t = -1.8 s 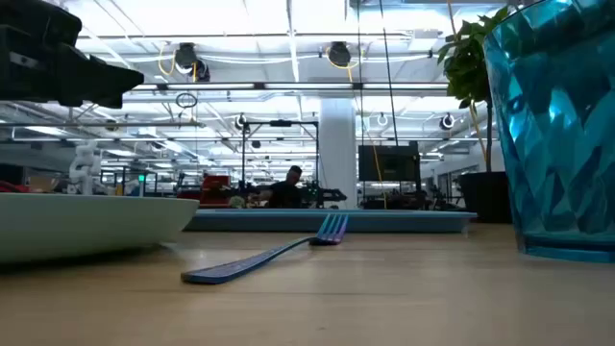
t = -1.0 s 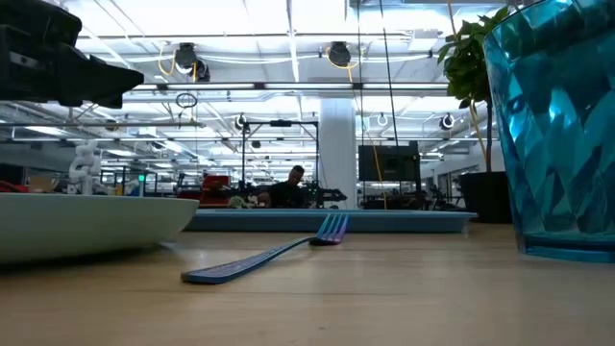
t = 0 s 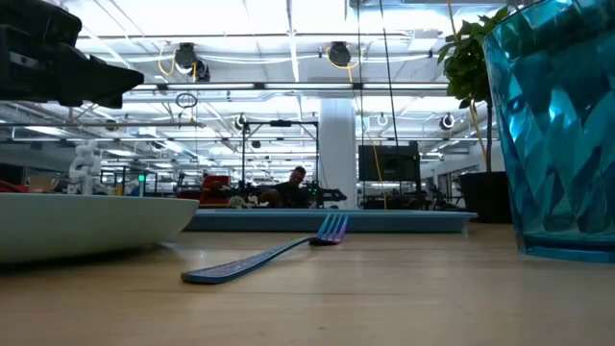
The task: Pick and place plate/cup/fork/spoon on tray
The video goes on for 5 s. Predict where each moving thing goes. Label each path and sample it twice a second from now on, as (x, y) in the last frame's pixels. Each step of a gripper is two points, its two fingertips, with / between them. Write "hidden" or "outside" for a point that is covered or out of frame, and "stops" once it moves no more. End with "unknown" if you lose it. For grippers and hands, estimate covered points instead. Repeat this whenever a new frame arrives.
robot's left gripper: (142, 79)/(139, 78) (142, 79)/(139, 78) (142, 79)/(139, 78) (144, 71)/(141, 70) outside outside outside outside outside outside (515, 32)/(496, 36)
robot's right gripper: (493, 76)/(493, 76) (493, 76)/(493, 76) (493, 76)/(493, 76) (493, 76)/(493, 76) (493, 76)/(493, 76) (492, 59)/(492, 59) (493, 40)/(493, 40) (494, 33)/(494, 33) (492, 47)/(492, 47) (490, 54)/(490, 54) (488, 59)/(488, 59)

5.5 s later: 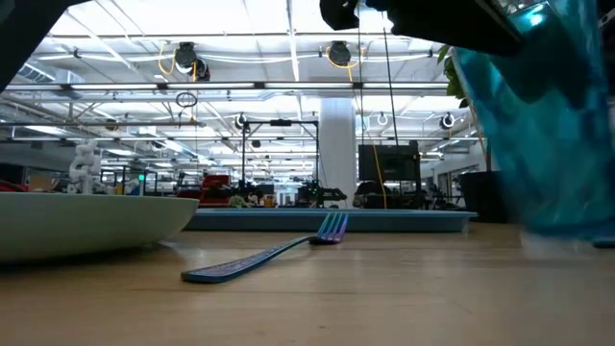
blue faceted cup: (542, 115) (451, 32) (342, 7) (274, 36) (249, 117) (236, 165) (235, 177) stops
robot's left gripper: (506, 43)/(504, 44) outside outside outside (254, 97)/(255, 97) (245, 146)/(246, 146) (249, 150)/(250, 150) (247, 151)/(248, 151) (245, 151)/(246, 152) (243, 146)/(247, 147) (244, 99)/(248, 98)
robot's right gripper: (488, 60)/(488, 60) (485, 64)/(485, 64) (476, 77)/(476, 77) (471, 79)/(471, 79) (472, 65)/(472, 65) (472, 64)/(472, 64) (472, 64)/(472, 64) (472, 64)/(472, 64) (472, 64)/(472, 64) (472, 56)/(472, 56) (472, 56)/(472, 56)

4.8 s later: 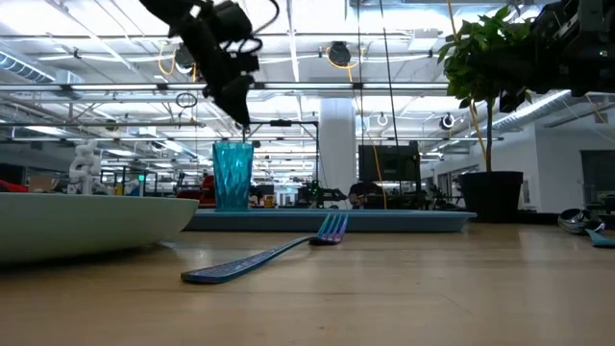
pale green plate: (62, 226) (62, 226) (62, 226) (62, 226) (62, 226) (62, 226) (68, 226) (70, 227) (71, 227) (69, 183) (136, 51)
robot's left gripper: (244, 122)/(249, 123) (239, 78)/(240, 74) (155, 7)/outside outside outside outside outside outside outside outside outside
robot's right gripper: (472, 56)/(472, 56) (472, 56)/(472, 56) (472, 59)/(472, 59) (469, 65)/(469, 65) (465, 59)/(465, 59) (467, 41)/(467, 41) (468, 35)/(468, 35) (470, 29)/(470, 29) (474, 18)/(474, 18) (478, 13)/(478, 13) (475, 23)/(475, 23)

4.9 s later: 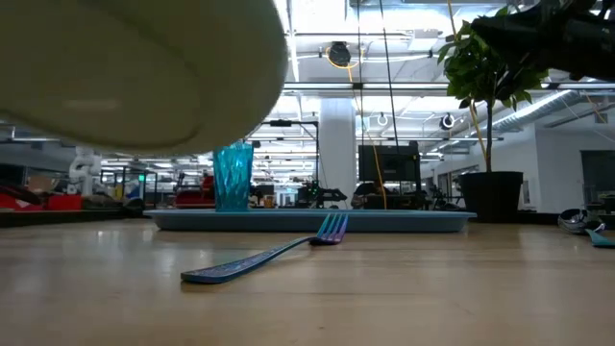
pale green plate: (113, 60) (229, 17) (305, 58) (308, 133) (316, 185) (310, 202) (301, 209) (294, 211) stops
robot's left gripper: outside outside (257, 36)/(257, 36) (283, 123)/(283, 123) (306, 178)/(306, 178) (301, 197)/(301, 197) (294, 204)/(294, 204) (293, 201)/(293, 205) (274, 112)/(273, 112) (229, 63)/(223, 61) (211, 61)/(204, 57)
robot's right gripper: (475, 21)/(475, 21) (475, 36)/(475, 36) (479, 35)/(478, 35) (479, 35)/(479, 35) (478, 40)/(478, 40) (478, 43)/(478, 43) (475, 54)/(475, 54) (464, 94)/(464, 94) (423, 56)/(423, 56) (281, 68)/(281, 68) (246, 171)/(259, 179)

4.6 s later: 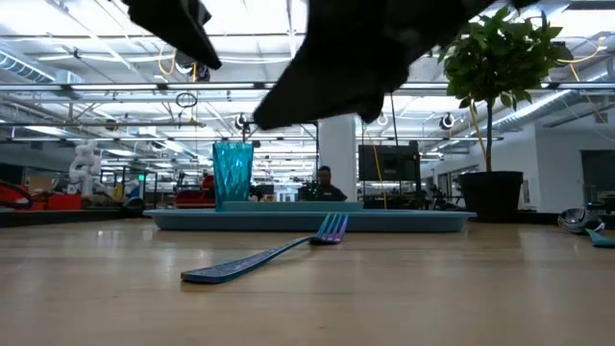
iridescent metal fork: (271, 253) (283, 253) (295, 253) (303, 253) (303, 253) (302, 253) (300, 252) (347, 253) (383, 254) (392, 254) (423, 254)
robot's left gripper: (221, 67)/(215, 65) (209, 58)/(202, 54) (202, 50)/(194, 46) (203, 48)/(194, 43) (203, 48)/(194, 43) (209, 41)/(201, 37) (209, 42)/(200, 37) (208, 42)/(200, 38) (213, 46)/(205, 42) (226, 49)/(220, 46) (230, 49)/(225, 45)
robot's right gripper: (259, 83)/(260, 85) (253, 182)/(266, 190) (358, 169)/(360, 173) (288, 73)/(309, 100) (301, 153)/(331, 178) (319, 196)/(348, 213) (322, 210)/(342, 219) (359, 202)/(371, 207) (357, 184)/(374, 193) (357, 209)/(374, 216) (377, 223)/(387, 225)

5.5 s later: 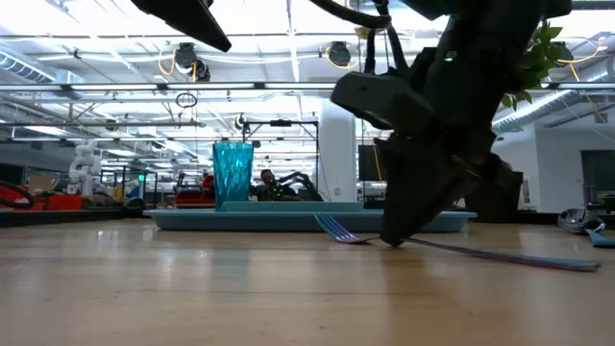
iridescent metal fork: (459, 250) (454, 182) (416, 154) (390, 165) (388, 192) (387, 204) (383, 209) (379, 216) (376, 219) stops
robot's left gripper: (230, 49)/(225, 46) (230, 50)/(224, 46) (238, 61)/(235, 59) (242, 66)/(240, 65) (254, 53)/(252, 52) (263, 41)/(261, 39) stops
robot's right gripper: (395, 223)/(396, 223) (393, 156)/(393, 156) (383, 124)/(383, 124) (380, 147)/(381, 147) (378, 183)/(378, 184) (375, 190)/(375, 190) (375, 190)/(376, 190) (368, 211)/(368, 211) (364, 211)/(368, 212) (362, 196)/(367, 198) (373, 148)/(377, 151)

